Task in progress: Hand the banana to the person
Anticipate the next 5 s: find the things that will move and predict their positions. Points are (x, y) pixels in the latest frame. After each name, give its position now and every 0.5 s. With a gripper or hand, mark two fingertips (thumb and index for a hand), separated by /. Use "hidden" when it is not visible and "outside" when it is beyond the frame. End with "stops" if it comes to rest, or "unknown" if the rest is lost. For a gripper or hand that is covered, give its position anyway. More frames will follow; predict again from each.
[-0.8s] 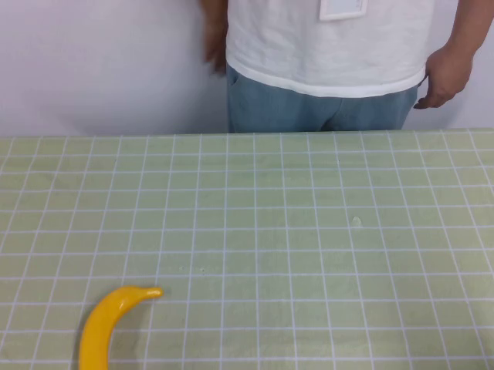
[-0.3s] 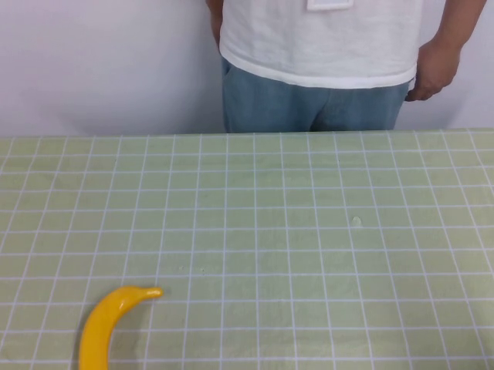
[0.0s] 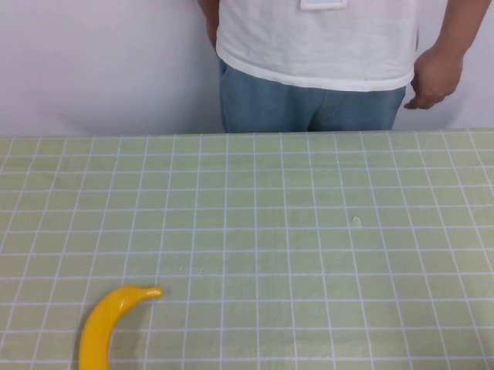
yellow banana: (103, 323) (103, 323) (103, 323) (103, 323) (103, 323) (103, 323) (103, 323) (103, 323) (103, 323) (101, 328) (140, 272)
human hand on the left: (219, 52)/(217, 53) (215, 51)/(213, 52) (214, 54)/(211, 57) (213, 58)/(209, 61) (212, 64)/(205, 63) (212, 78)/(203, 74) (212, 84)/(204, 81) (213, 92)/(207, 89) (216, 103)/(210, 101) stops
human hand on the right: (412, 91)/(404, 106) (398, 96)/(398, 112) (402, 89)/(402, 103) (406, 81)/(406, 94) (406, 80)/(405, 94) (407, 82)/(406, 97) (404, 86)/(404, 102) stops
robot's left gripper: outside outside outside outside outside outside outside/(7, 328) (34, 334)/(73, 335) outside outside (104, 345)/(126, 348)

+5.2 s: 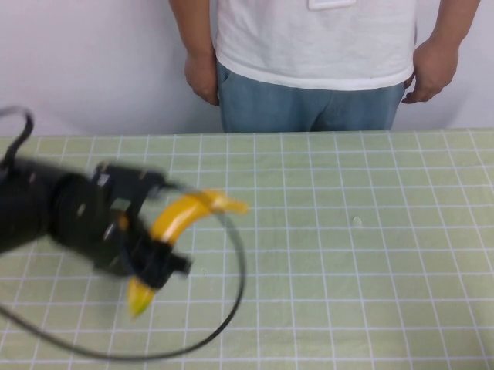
yellow banana: (167, 233) (249, 150) (251, 142) (250, 137) (247, 133) (247, 134) (248, 135) (245, 134) (243, 133) stops
human hand on the left: (216, 105)/(210, 102) (179, 177)/(239, 217) (194, 198)/(272, 207) (208, 160)/(247, 134) (212, 148)/(240, 129) (210, 151)/(240, 130) (209, 153)/(240, 130) (205, 152)/(236, 129) (203, 152)/(235, 128) stops
human hand on the right: (404, 86)/(402, 101) (408, 80)/(409, 95) (410, 73)/(408, 86) (408, 79)/(408, 95) (408, 76)/(405, 93) (409, 77)/(406, 93) (409, 77)/(407, 92) (409, 77)/(407, 93) (409, 78)/(407, 94) (407, 80)/(406, 95) (406, 82)/(405, 96)
robot's left gripper: (149, 272)/(170, 279) (216, 180)/(235, 191) (220, 172)/(239, 182) (215, 172)/(239, 185) (189, 133)/(234, 159) (104, 100)/(106, 102) (48, 181)/(49, 181) outside outside outside outside

